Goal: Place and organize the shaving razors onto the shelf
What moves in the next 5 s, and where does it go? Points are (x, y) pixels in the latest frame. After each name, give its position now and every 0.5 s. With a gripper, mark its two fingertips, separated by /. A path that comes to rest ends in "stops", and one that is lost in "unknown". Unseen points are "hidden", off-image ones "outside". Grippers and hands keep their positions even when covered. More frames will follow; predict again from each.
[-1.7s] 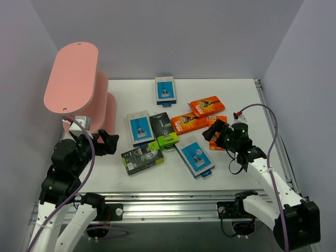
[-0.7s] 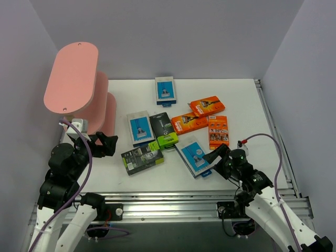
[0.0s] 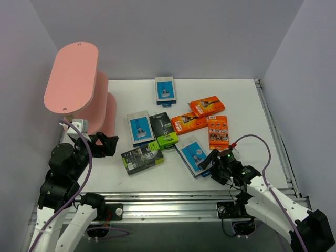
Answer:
blue razor box: (195, 157) (194, 156) (194, 149) stops
robot's right gripper: (199, 166)/(210, 176) (198, 162)/(206, 170) (203, 152)/(209, 159) (215, 139)/(222, 147) (220, 138)/(227, 147) (218, 146)/(225, 153) (215, 123)/(222, 130) (194, 100)/(207, 101) (194, 104)/(205, 102) (190, 107)/(201, 103) (195, 112)/(205, 107)

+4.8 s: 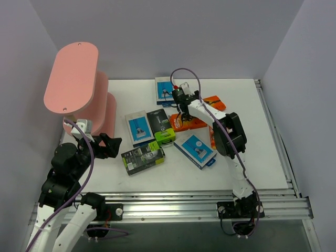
orange Gillette razor box: (208, 106) (209, 106) (213, 105) (207, 102) (184, 109) (169, 116) stops
robot's left gripper: (103, 136)/(121, 138) (102, 136)/(121, 138) (102, 136)/(120, 138) (102, 136)/(120, 138) (101, 136)/(119, 138) (100, 136)/(119, 137) (101, 136)/(119, 137) (102, 136)/(120, 137) (109, 131)/(126, 132) stops
robot's right gripper: (192, 112)/(203, 107) (198, 111)/(206, 107) (202, 109)/(203, 109) (199, 104)/(200, 104) (193, 82)/(194, 82) (187, 100)/(187, 100) (175, 108)/(186, 110) (198, 125)/(206, 131) (178, 126)/(184, 133) (171, 119)/(176, 126) (169, 118)/(173, 125)

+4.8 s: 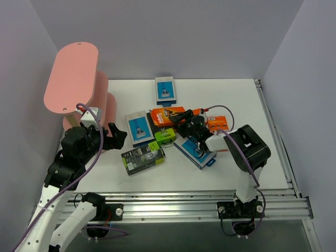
orange Gillette razor box: (170, 117) (168, 115) (167, 113) (167, 120) (165, 131) (160, 144) (153, 150) (148, 151) (140, 138) (131, 125) (126, 121)
robot's left gripper: (108, 131)/(126, 132) (109, 132)/(127, 133) (109, 132)/(127, 133) (121, 131)/(136, 134) (127, 130)/(142, 135) (139, 130)/(150, 135) (144, 130)/(152, 135) (146, 135)/(148, 136) (130, 123)/(133, 122) (114, 114)/(116, 112) (109, 115)/(111, 113)
robot's right gripper: (170, 118)/(173, 125) (170, 118)/(171, 122) (169, 115)/(170, 117) (172, 116)/(173, 117) (174, 136)/(175, 136) (168, 146)/(169, 145) (160, 151)/(161, 150) (159, 150)/(160, 146) (168, 135)/(171, 132) (148, 137)/(151, 137) (142, 132)/(143, 132)

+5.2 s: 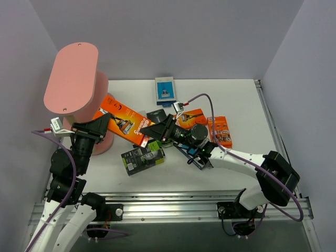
orange Gillette razor box: (124, 121) (114, 115) (104, 92) (88, 76) (84, 72) (82, 72) (81, 73) (81, 78) (82, 79) stops
robot's left gripper: (107, 115)/(108, 113) (97, 115)/(107, 106) (69, 112)/(85, 102) (59, 104)/(79, 93) (54, 93)/(78, 83) (61, 88)/(86, 80) (59, 88)/(85, 80) (67, 76)/(81, 71) (72, 78)/(84, 74) stops
robot's right gripper: (140, 130)/(141, 130) (134, 115)/(135, 115) (126, 93)/(126, 93) (109, 75)/(109, 75) (102, 75)/(103, 76) (100, 74)/(101, 75) (98, 73)/(99, 74) (98, 78)/(99, 80) (98, 79)/(99, 80) (98, 77)/(100, 79) (99, 77)/(102, 83)

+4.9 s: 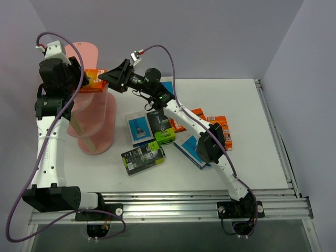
robot's left gripper: (73, 77)/(84, 73) (71, 76)/(83, 72) (67, 77)/(83, 73) (65, 74)/(87, 73) (79, 71)/(101, 71) (82, 74)/(104, 74) (82, 76)/(104, 76) (82, 75)/(103, 76) (82, 75)/(104, 76) (81, 76)/(103, 76) (78, 75)/(100, 74)
robot's right gripper: (99, 76)/(101, 82) (112, 77)/(115, 84) (131, 82)/(133, 87) (150, 101)/(154, 104) (156, 108)/(161, 110) (161, 109)/(166, 111) (163, 111)/(169, 112) (164, 110)/(170, 112) (165, 113)/(171, 115) (166, 112)/(172, 114) (167, 112)/(173, 114)

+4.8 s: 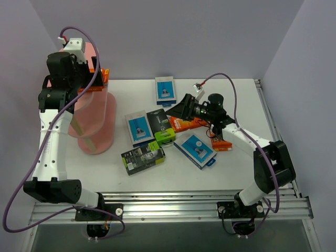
orange Gillette razor box: (86, 80) (83, 77) (79, 70) (78, 64) (77, 60) stops
robot's left gripper: (79, 76)/(101, 75) (78, 71)/(100, 70) (75, 64)/(96, 63) (74, 56)/(95, 55) (75, 51)/(96, 51) (71, 53)/(92, 52) (59, 53)/(81, 50) (44, 64)/(66, 57) (49, 69)/(69, 60) (49, 68)/(69, 59) (49, 68)/(68, 58)

